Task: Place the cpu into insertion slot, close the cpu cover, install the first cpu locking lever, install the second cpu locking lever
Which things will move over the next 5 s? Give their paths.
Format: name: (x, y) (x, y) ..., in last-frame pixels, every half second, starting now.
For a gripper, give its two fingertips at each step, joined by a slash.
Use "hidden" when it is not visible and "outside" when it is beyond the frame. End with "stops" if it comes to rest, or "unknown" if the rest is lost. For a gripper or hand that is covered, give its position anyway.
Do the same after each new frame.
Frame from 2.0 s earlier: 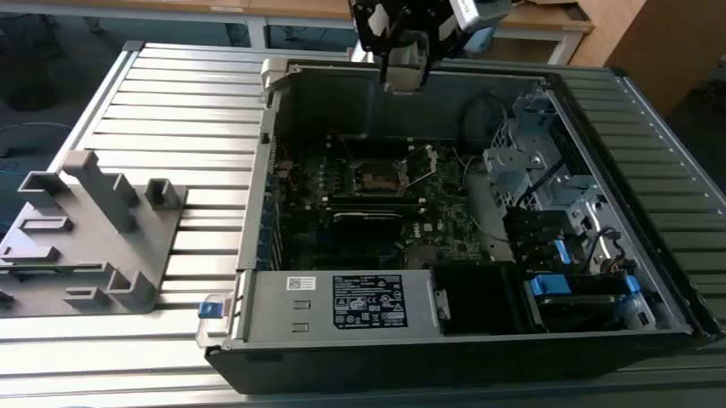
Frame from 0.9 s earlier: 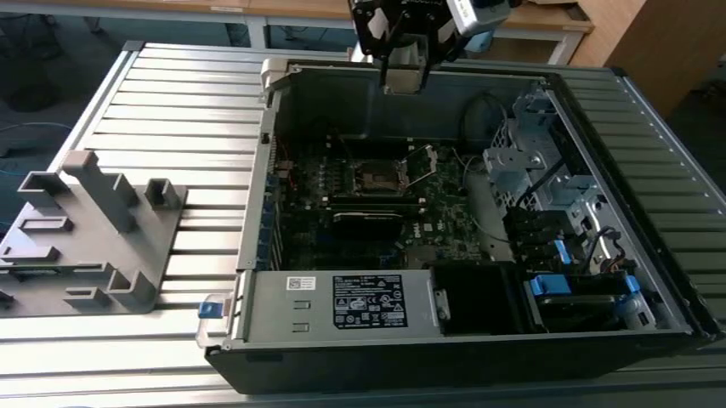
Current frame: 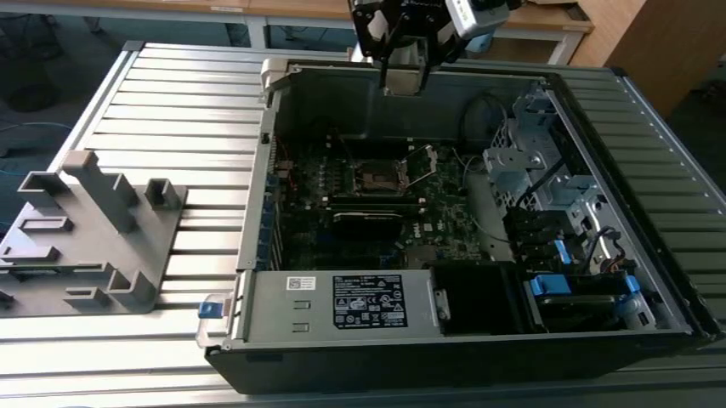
square silver CPU chip: (403, 82) (402, 82) (402, 83) (402, 84) (401, 88) (400, 90) (400, 94) (399, 98) (399, 101) (398, 105) (397, 110)
gripper: (415, 93)/(382, 92) (415, 94)/(382, 93) (415, 95)/(382, 94) (415, 95)/(382, 94) (414, 99)/(382, 98) (414, 99)/(382, 98) (414, 100)/(382, 99) (413, 103)/(381, 102) (412, 108)/(381, 107) (411, 113)/(380, 112) (410, 117)/(380, 117)

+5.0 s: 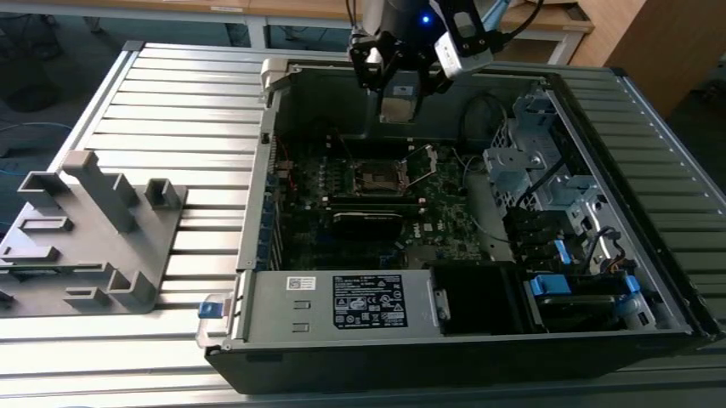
square silver CPU chip: (397, 110) (397, 110) (397, 112) (396, 117) (395, 119) (395, 121) stops

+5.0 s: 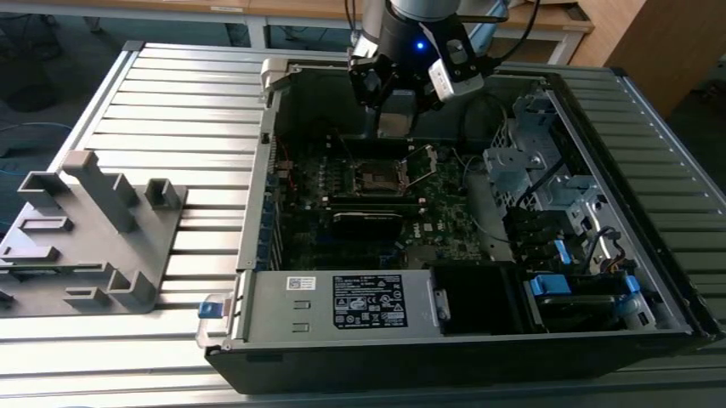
square silver CPU chip: (394, 126) (393, 129) (392, 133) (391, 136) (390, 139) stops
gripper: (408, 131)/(378, 130) (408, 131)/(378, 130) (407, 134)/(378, 134) (406, 139)/(377, 138) (404, 143)/(376, 143) (403, 146)/(375, 146) stops

